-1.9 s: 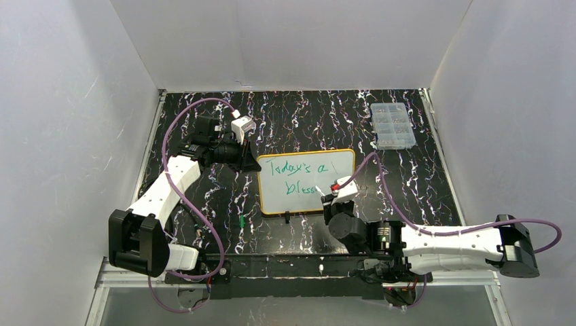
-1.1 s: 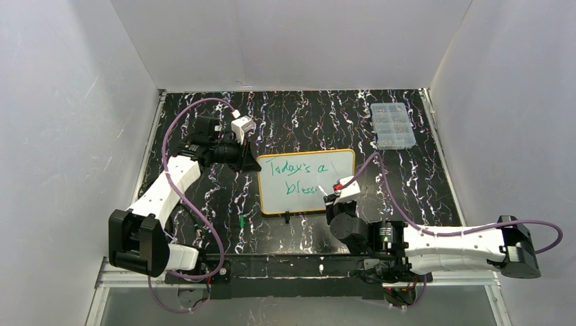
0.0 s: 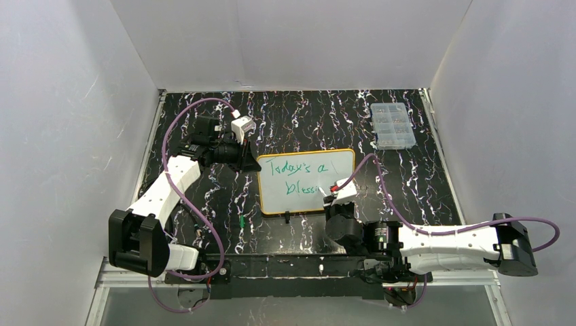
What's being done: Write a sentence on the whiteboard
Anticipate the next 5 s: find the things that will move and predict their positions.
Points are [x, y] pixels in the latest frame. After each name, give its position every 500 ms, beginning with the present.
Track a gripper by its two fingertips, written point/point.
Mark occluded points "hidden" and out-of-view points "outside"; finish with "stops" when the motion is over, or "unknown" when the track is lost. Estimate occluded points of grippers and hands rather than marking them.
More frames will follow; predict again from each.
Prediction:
robot's right gripper: [326, 197]/[328, 196] [329, 198]/[331, 197] [331, 197]/[332, 196] [334, 197]/[336, 196] [331, 195]/[333, 194] [331, 198]/[333, 198] [333, 195]/[335, 195] [332, 198]/[334, 198] [327, 202]/[329, 202] [333, 199]/[335, 198] [338, 200]/[340, 200]

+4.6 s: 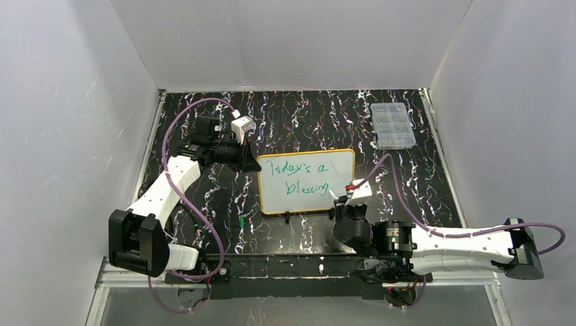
white marker pen: [338, 201] [338, 202] [335, 195] [332, 187] [329, 180] [332, 179] [339, 178] [337, 178] [318, 182] [303, 181] [296, 189]
green marker cap: [242, 222] [242, 222] [242, 222] [242, 222] [242, 222] [242, 222] hidden hidden [238, 183] [248, 195] [262, 213]
robot's left gripper: [259, 167]/[261, 168] [259, 167]/[261, 168] [258, 166]/[262, 168] [239, 169]/[257, 176] [223, 210]/[241, 204] [232, 221]/[244, 218] [238, 225]/[245, 224] [239, 224]/[242, 223] [233, 189]/[236, 189] [247, 199]/[249, 200] [263, 217]/[264, 219]
robot's right gripper: [336, 200]/[338, 199] [338, 200]/[339, 200] [336, 194]/[338, 194] [326, 182]/[328, 181] [326, 179]/[328, 178] [331, 179]/[333, 178] [337, 178]/[339, 177] [338, 179]/[340, 178] [317, 183]/[318, 182] [304, 170]/[305, 169] [292, 189]/[292, 188]

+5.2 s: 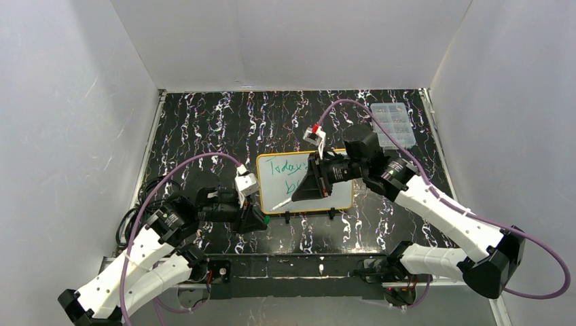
white marker pen: [292, 199] [292, 204] [291, 206] [289, 208] [287, 211] [287, 212] [290, 216] [294, 219] [294, 223] [299, 229] [306, 232]
green marker cap: [266, 220] [268, 222] [269, 223] [269, 224] [267, 227] [268, 228] [273, 230] [278, 233] [279, 236] [285, 240] [292, 237]
robot's left gripper: [267, 223]/[267, 226] [268, 226]/[269, 228] [269, 227]/[270, 229] [269, 227]/[270, 230] [267, 229]/[268, 232] [268, 230]/[269, 232] [273, 229]/[274, 232] [279, 232]/[280, 235] [279, 235]/[280, 237] [277, 236]/[278, 238] [258, 200]/[279, 219]
robot's right gripper: [292, 196]/[292, 196] [293, 202]/[293, 201] [291, 202]/[291, 201] [289, 205]/[290, 204] [288, 207]/[289, 206] [288, 209]/[288, 209] [287, 215]/[288, 214] [291, 221]/[291, 220] [290, 225]/[290, 224] [288, 226]/[288, 226] [308, 232]/[309, 231]

